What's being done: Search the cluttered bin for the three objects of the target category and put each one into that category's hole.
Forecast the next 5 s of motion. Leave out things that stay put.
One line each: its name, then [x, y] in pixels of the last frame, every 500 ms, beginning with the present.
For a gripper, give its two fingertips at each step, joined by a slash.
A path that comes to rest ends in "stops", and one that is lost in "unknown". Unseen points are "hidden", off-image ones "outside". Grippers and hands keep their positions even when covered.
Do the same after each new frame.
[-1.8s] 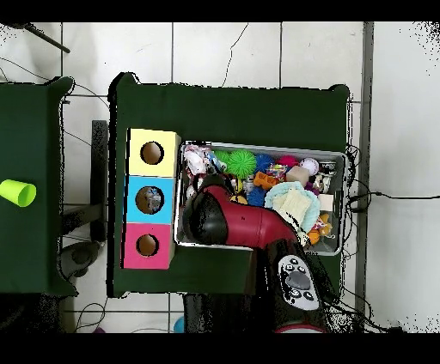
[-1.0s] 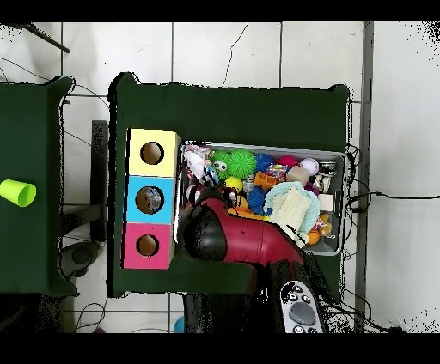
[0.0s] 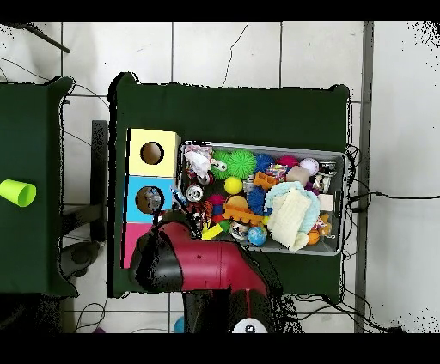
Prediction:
crumpled blue and white wrapper: [177, 197] [172, 198] [169, 199] [163, 202] [159, 204] [153, 205] [148, 207] [146, 207] [151, 206] [152, 204] [151, 202]
gripper: [183, 203]/[187, 203] [179, 204]/[184, 203] [178, 204]/[182, 203] [172, 211]/[176, 210] [168, 216]/[172, 215] [158, 216]/[162, 216] [152, 217]/[157, 217] [154, 216]/[158, 216] [159, 215]/[163, 214] [158, 214]/[162, 214] [156, 210]/[160, 210]

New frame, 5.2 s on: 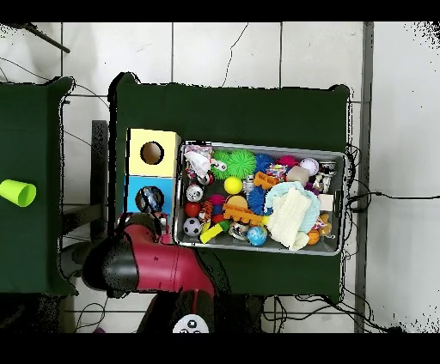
gripper: [155, 207]/[159, 207] [154, 203]/[162, 203] [150, 202]/[165, 202] [151, 201]/[167, 201] [155, 200]/[171, 200] [162, 200]/[163, 200] [162, 200]/[162, 200] [163, 200]/[163, 200] [165, 202]/[165, 202] [170, 203]/[170, 203] [172, 204]/[172, 204]

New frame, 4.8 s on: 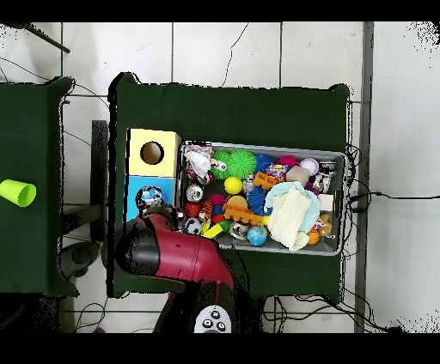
gripper: [172, 204]/[172, 204] [171, 204]/[171, 204] [168, 201]/[168, 201] [168, 197]/[168, 197] [174, 195]/[174, 195] [174, 192]/[174, 192] [174, 190]/[174, 190] [174, 186]/[174, 186] [174, 183]/[174, 183] [175, 187]/[175, 187] [175, 189]/[175, 189]

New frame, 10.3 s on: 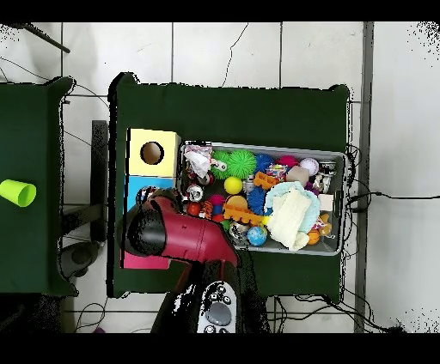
gripper: [176, 188]/[176, 188] [175, 187]/[175, 187] [170, 184]/[170, 184] [167, 182]/[167, 182] [170, 183]/[170, 183] [170, 186]/[170, 186] [168, 187]/[168, 187] [166, 191]/[166, 191] [166, 199]/[166, 199] [166, 202]/[166, 202] [166, 203]/[166, 203]

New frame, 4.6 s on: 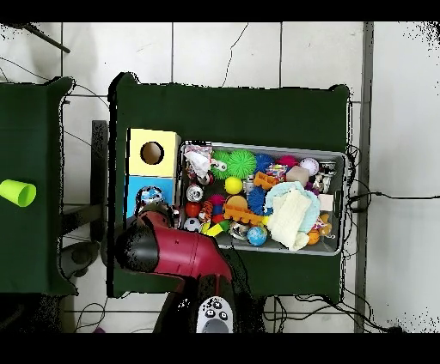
gripper: [166, 202]/[166, 202] [166, 203]/[166, 203] [162, 204]/[162, 204] [161, 205]/[161, 205] [161, 205]/[161, 205] [162, 204]/[162, 204] [163, 202]/[163, 202] [160, 209]/[160, 209] [157, 208]/[157, 208] [153, 211]/[153, 211] [153, 212]/[153, 212]

